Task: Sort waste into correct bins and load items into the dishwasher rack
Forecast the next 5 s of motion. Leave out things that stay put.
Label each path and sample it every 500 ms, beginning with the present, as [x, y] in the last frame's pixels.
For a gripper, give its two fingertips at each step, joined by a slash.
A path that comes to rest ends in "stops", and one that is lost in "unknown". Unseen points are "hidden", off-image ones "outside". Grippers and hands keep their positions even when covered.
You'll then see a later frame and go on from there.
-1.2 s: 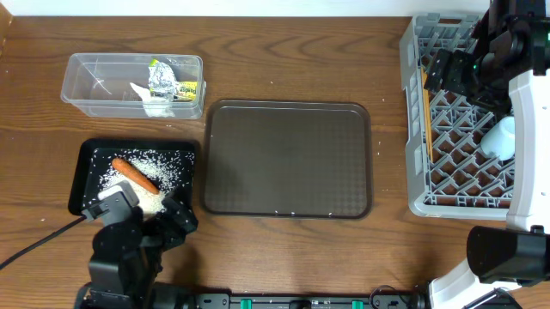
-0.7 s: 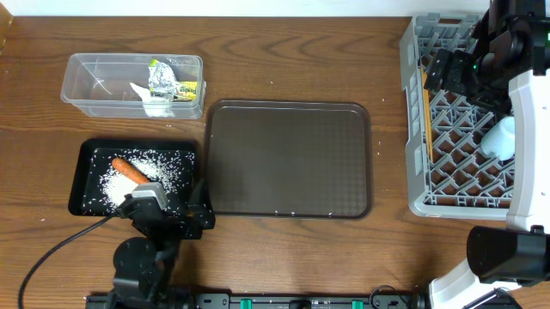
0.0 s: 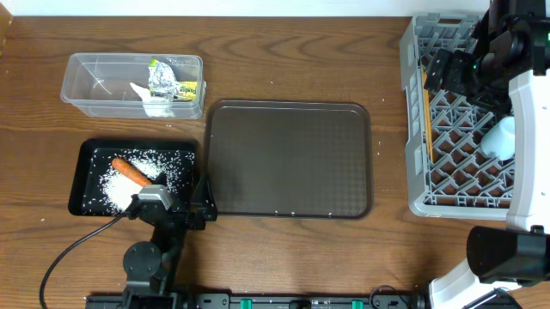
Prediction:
robot's right gripper: [427, 83]/[476, 99] [428, 83]/[476, 99] [428, 83]/[476, 99] [428, 83]/[476, 99] [427, 83]/[476, 99] [413, 82]/[465, 94] [416, 104]/[476, 109] [446, 134]/[511, 137] [421, 158]/[474, 156] [407, 166]/[453, 164] [415, 168]/[459, 173]

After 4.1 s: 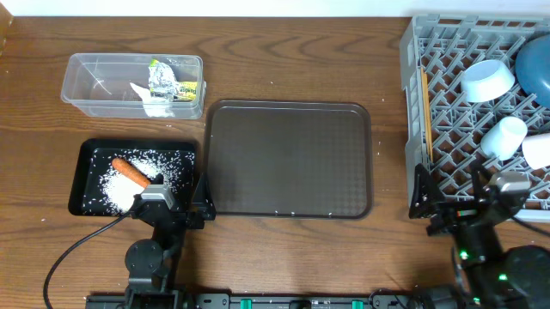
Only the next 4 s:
robot's right gripper: [418, 163]/[469, 161] [408, 167]/[453, 165] [413, 171]/[457, 175] [411, 174]/[458, 176] stops

